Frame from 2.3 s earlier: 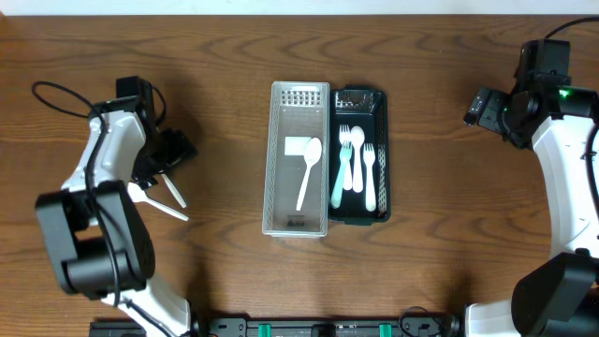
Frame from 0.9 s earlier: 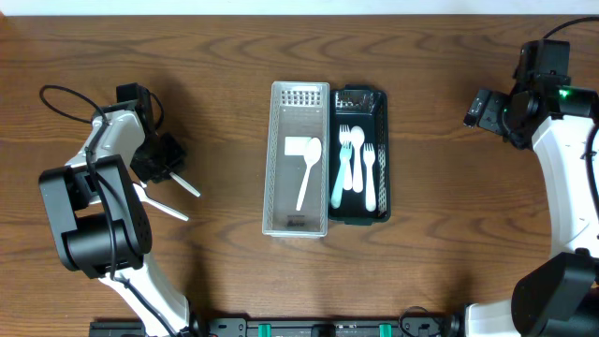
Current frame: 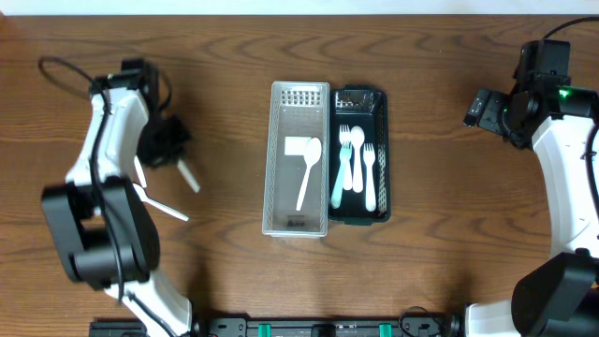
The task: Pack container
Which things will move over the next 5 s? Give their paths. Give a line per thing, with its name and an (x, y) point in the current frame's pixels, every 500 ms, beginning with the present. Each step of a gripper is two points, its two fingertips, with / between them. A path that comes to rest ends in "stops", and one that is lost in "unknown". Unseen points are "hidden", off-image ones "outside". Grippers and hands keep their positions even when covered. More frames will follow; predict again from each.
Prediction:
white plastic spoon: (177, 158) (265, 142) (293, 170) stops
white plastic spoon: (135, 155) (135, 155) (135, 155) (135, 155) (135, 155) (135, 155) (139, 150) (151, 135) (162, 121) (278, 154) (302, 168)
left gripper: (168, 158)/(178, 152) (260, 137)/(271, 136) (263, 149)/(280, 149) (155, 112)/(193, 108) (142, 126)/(173, 122) (129, 141)/(154, 135) (127, 144)/(146, 138) (142, 131)/(156, 126) (156, 117)/(167, 113) (273, 144)/(284, 146) (299, 164)/(309, 167)

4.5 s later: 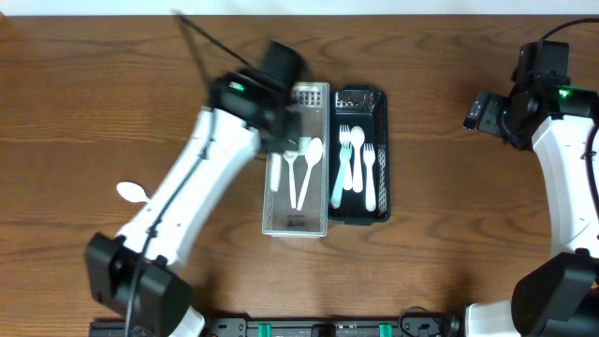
white plastic spoon: (278, 154) (302, 168) stops
white plastic spoon: (152, 201) (152, 201) (152, 201) (152, 201) (152, 201) (152, 201) (152, 201) (184, 182) (216, 162) (247, 152) (276, 178)
left gripper: (273, 144)/(284, 146) (299, 164)/(309, 167) (226, 182)/(244, 167) (153, 200)/(179, 168) (124, 226)/(155, 183) (137, 222)/(165, 190) (145, 207)/(152, 198) (177, 185)/(186, 178) (210, 163)/(220, 159) (241, 148)/(254, 146) (266, 157)/(291, 160)

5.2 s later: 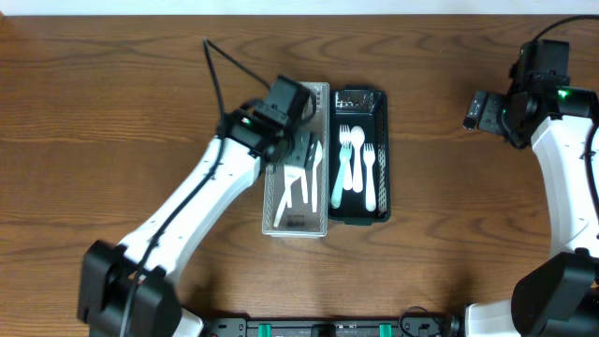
left gripper: (278, 161)/(308, 167) (185, 84)/(238, 86) (90, 54)/(165, 49) (106, 123)/(174, 115) (130, 195)/(191, 187) (138, 222)/(197, 216) (147, 250)/(204, 245) (150, 259)/(206, 255) stops
right gripper: (468, 125)/(504, 137) (457, 67)/(509, 70) (469, 20)/(534, 17) (489, 86)/(553, 89) (484, 169)/(544, 181) (473, 206)/(533, 215) (461, 243)/(521, 249) (460, 218)/(518, 224) (458, 178)/(513, 185) (442, 184)/(497, 186) (435, 185)/(490, 185)

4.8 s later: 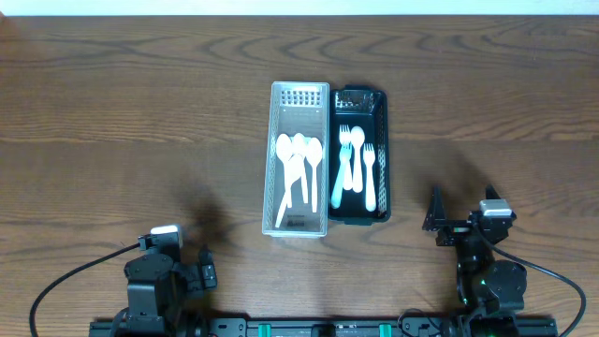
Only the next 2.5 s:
left gripper: (150, 259)/(206, 255) (150, 259)/(206, 255) (148, 246)/(205, 241) (144, 192)/(202, 187) (150, 191)/(206, 187) (156, 190)/(210, 187)

